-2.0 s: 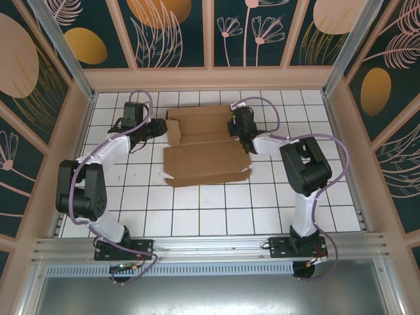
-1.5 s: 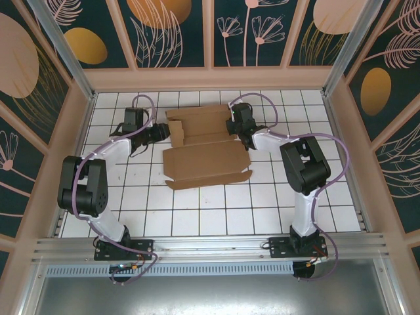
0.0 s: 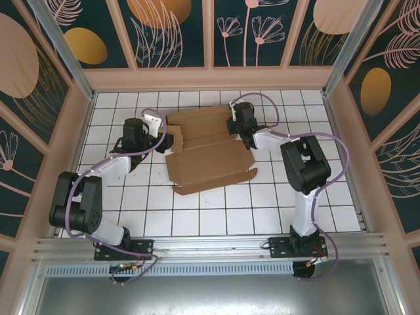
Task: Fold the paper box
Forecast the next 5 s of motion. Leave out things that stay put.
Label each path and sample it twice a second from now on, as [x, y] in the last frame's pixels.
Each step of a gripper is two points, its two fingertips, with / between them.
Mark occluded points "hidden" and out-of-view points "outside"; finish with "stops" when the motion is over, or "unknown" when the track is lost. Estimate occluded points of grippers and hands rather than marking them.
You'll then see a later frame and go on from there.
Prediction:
brown cardboard box: [208, 150] [205, 148] [201, 144] [198, 144] [195, 146] [195, 147] [200, 148] [204, 150] stops
robot's left gripper: [167, 133]/[173, 136] [160, 131]/[169, 133] [157, 127]/[167, 129] [157, 120]/[168, 123] [160, 120]/[163, 121] [157, 122]/[160, 122] [157, 126]/[169, 126] [159, 128]/[170, 127] [153, 112]/[164, 110] [155, 115]/[165, 111] [157, 123]/[166, 119]
robot's right gripper: [234, 120]/[235, 119] [233, 120]/[234, 119] [233, 121]/[234, 121] [231, 122]/[232, 122] [229, 123]/[230, 123] [228, 125]/[229, 125] [236, 125]/[238, 125] [233, 131]/[245, 129] [231, 130]/[247, 125] [241, 106]/[258, 104] [235, 113]/[250, 112]

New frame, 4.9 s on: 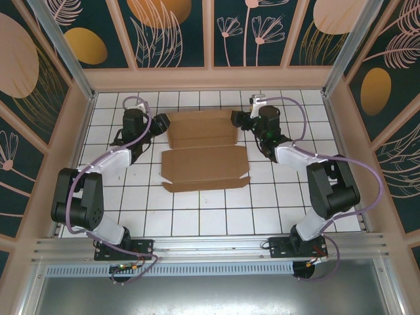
brown cardboard box: [204, 150] [204, 150] [204, 150] [204, 150] [205, 144] [205, 146] [205, 146] [205, 145] [204, 131] [201, 124] [198, 128]
robot's left gripper: [157, 122]/[166, 118] [157, 123]/[166, 118] [152, 109]/[163, 104] [149, 111]/[160, 107] [142, 102]/[153, 98] [138, 94]/[149, 90] [144, 107]/[155, 103] [144, 107]/[156, 103] [143, 102]/[154, 98] [126, 91]/[138, 85] [128, 98]/[141, 92]
robot's right gripper: [235, 110]/[250, 109] [236, 114]/[250, 113] [241, 107]/[244, 107] [233, 107]/[235, 107] [236, 96]/[238, 97] [256, 116]/[261, 118] [232, 90]/[236, 90] [230, 104]/[233, 104] [235, 96]/[238, 96] [222, 152]/[228, 151] [212, 123]/[220, 123]

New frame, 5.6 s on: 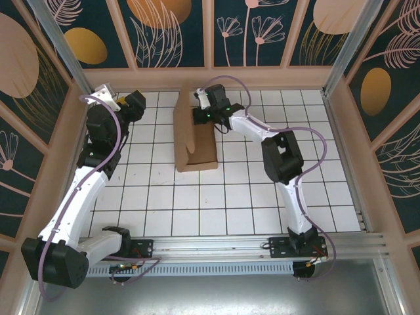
brown cardboard box: [194, 132] [192, 133] [192, 132] [204, 135] [212, 136] [208, 130] [209, 130] [208, 128] [206, 129] [200, 132] [196, 136]
robot's left gripper: [124, 98]/[137, 91] [126, 98]/[139, 92] [128, 99]/[141, 93] [128, 99]/[141, 93] [132, 100]/[144, 93] [138, 106]/[150, 100] [155, 125]/[164, 123] [183, 137]/[187, 137] [172, 119]/[177, 118] stops
robot's right gripper: [189, 117]/[200, 113] [178, 119]/[188, 113] [200, 116]/[207, 113] [217, 116]/[223, 115] [221, 143]/[229, 142] [196, 108]/[207, 107] [208, 110]/[220, 108] [217, 108]/[229, 107] [245, 119]/[257, 120] [236, 143]/[243, 143] [238, 126]/[250, 123]

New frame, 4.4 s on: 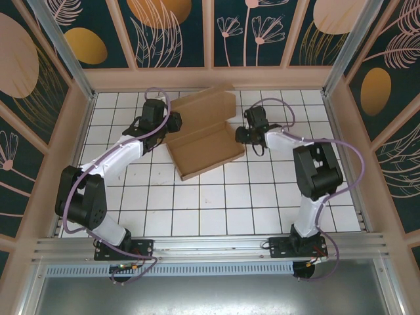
brown cardboard box: [201, 131] [196, 136] [196, 136] [194, 136] [194, 131] [187, 122] [201, 122] [203, 120] [197, 119] stops
robot's left gripper: [172, 119]/[178, 117] [173, 120]/[179, 119] [173, 119]/[178, 118] [174, 119]/[179, 118] [174, 119]/[179, 118] [173, 120]/[178, 119] [134, 101]/[144, 98] [148, 106]/[159, 108] [152, 104]/[160, 108] [146, 98]/[155, 102] [153, 97]/[158, 99]
robot's right gripper: [239, 136]/[247, 136] [236, 129]/[247, 128] [230, 116]/[239, 106] [226, 118]/[227, 117] [222, 114]/[222, 114] [216, 107]/[217, 107] [232, 109]/[233, 109] [239, 99]/[239, 99] [234, 107]/[234, 107] stops

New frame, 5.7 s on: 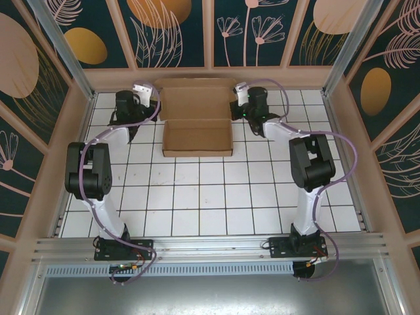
brown cardboard box: [197, 117] [194, 120] [198, 128] [199, 135] [196, 142] [192, 148] [200, 143] [210, 132] [208, 133] [205, 131] [204, 134]
robot's left gripper: [160, 101]/[160, 101] [160, 104]/[160, 104] [162, 116]/[163, 115] [165, 126]/[167, 125] [163, 136]/[165, 136] [163, 150]/[164, 149] [162, 140]/[168, 138] [160, 130]/[172, 129] [162, 113]/[173, 117] [170, 114]/[170, 114] [170, 121]/[170, 121]
robot's right gripper: [232, 103]/[232, 103] [225, 102]/[226, 102] [230, 111]/[230, 111] [233, 118]/[233, 118] [232, 127]/[232, 127] [227, 134]/[227, 134] [233, 128]/[233, 128] [246, 116]/[247, 116] [242, 118]/[242, 118] [241, 118]/[241, 118] [237, 118]/[238, 118]

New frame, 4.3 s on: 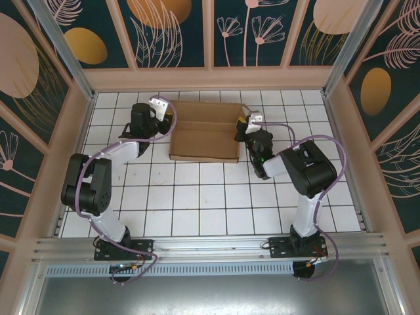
brown cardboard box: [205, 131] [204, 133] [202, 137] [200, 142] [198, 146] [197, 148] stops
robot's left gripper: [169, 114]/[170, 114] [170, 118]/[170, 118] [170, 124]/[170, 124] [167, 129]/[167, 129] [166, 130]/[166, 130] [163, 135]/[163, 135] stops
robot's right gripper: [241, 117]/[241, 117] [238, 116]/[238, 116] [237, 122]/[237, 122] [235, 129]/[236, 129] [232, 135]/[233, 135] [228, 149]/[231, 148] [224, 153]/[235, 150] [221, 142]/[226, 139] [250, 94]/[259, 99] [241, 120]/[246, 131] [227, 129]/[232, 140]

